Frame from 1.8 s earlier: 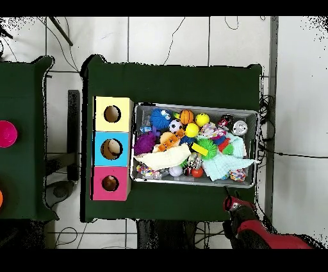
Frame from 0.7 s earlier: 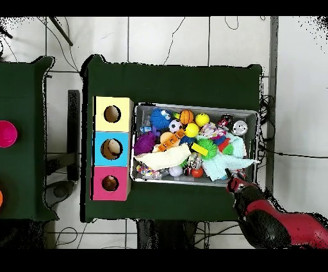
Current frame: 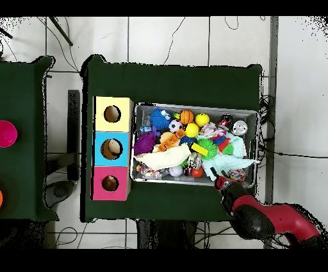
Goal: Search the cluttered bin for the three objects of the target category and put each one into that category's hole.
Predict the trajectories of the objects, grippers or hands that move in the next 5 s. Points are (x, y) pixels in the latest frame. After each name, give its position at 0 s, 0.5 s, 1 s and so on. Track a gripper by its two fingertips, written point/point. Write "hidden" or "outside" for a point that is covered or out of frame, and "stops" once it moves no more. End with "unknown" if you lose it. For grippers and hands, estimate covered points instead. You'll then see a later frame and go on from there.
gripper: (216, 169)/(223, 171) (212, 172)/(220, 174) (211, 172)/(219, 173) (206, 166)/(215, 167) (221, 161)/(230, 163) (231, 174)/(240, 178) (227, 179)/(236, 182) (228, 178)/(237, 180) (226, 175)/(236, 177) (226, 173)/(236, 175) (221, 170)/(231, 172)

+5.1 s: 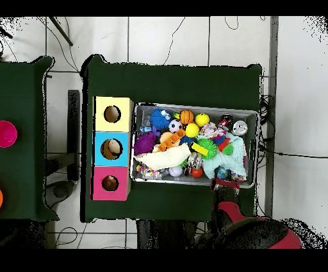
blue globe ball: (222, 173) (223, 170) (223, 165) (222, 166) (221, 168) (221, 169) (221, 169) hidden (221, 169) (221, 169) hidden
gripper: (221, 170)/(230, 172) (221, 162)/(230, 164) (223, 158)/(228, 159) (221, 160)/(226, 161) (219, 162)/(224, 163) (223, 157)/(229, 159) (224, 153)/(230, 154) (223, 149)/(223, 149) (206, 144)/(206, 144) (194, 145)/(196, 145) (211, 144)/(221, 148)

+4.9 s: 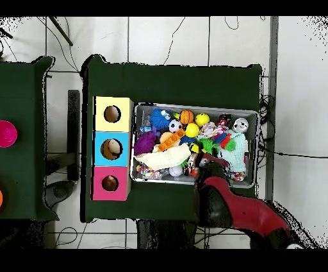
gripper: (210, 144)/(220, 148) (239, 150)/(248, 155) (236, 157)/(245, 162) (213, 161)/(222, 164) (205, 163)/(214, 166) (205, 159)/(214, 161) (209, 159)/(217, 162) (213, 160)/(222, 162) (214, 165)/(223, 167) (216, 169)/(224, 172) (220, 171)/(229, 174)

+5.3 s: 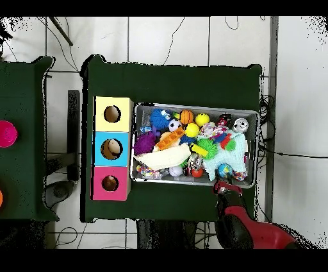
gripper: (220, 171)/(228, 174) (219, 168)/(228, 170) (215, 160)/(223, 162) (206, 158)/(214, 160) (205, 157)/(214, 159) (206, 157)/(214, 159) (216, 160)/(223, 162) (225, 164)/(225, 164) (224, 164)/(225, 164) (227, 158)/(235, 161) (236, 153)/(244, 157)

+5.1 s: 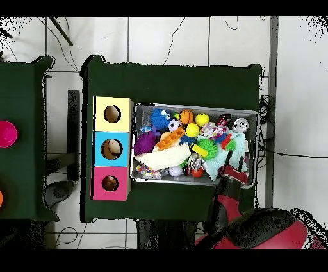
gripper: (235, 153)/(243, 158) (226, 156)/(235, 160) (224, 168)/(233, 170) (232, 167)/(241, 170) (226, 167)/(235, 169) (227, 162)/(236, 165) (223, 158)/(231, 160) (222, 156)/(230, 158) (226, 154)/(228, 154) (227, 154)/(227, 154) (224, 152)/(224, 152)

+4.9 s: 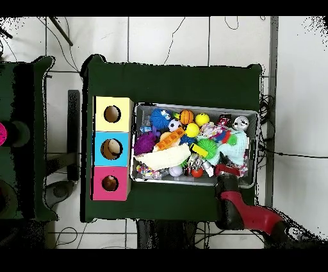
light blue cloth: (229, 151) (227, 151) (226, 151) (224, 153) (221, 153) (223, 143) (214, 125) (208, 113) (206, 110) (195, 109) (187, 107)
crumpled multicolored dotted paper: (238, 169) (236, 168) (236, 165) (238, 163) stops
gripper: (225, 153)/(225, 153) (217, 152)/(217, 152) (217, 153)/(217, 153) (216, 156)/(216, 156) (220, 157)/(220, 157) (232, 146)/(232, 146) (223, 124)/(223, 124) (219, 118)/(219, 118) (221, 115)/(221, 115) (204, 110)/(204, 110) (196, 111)/(196, 111)

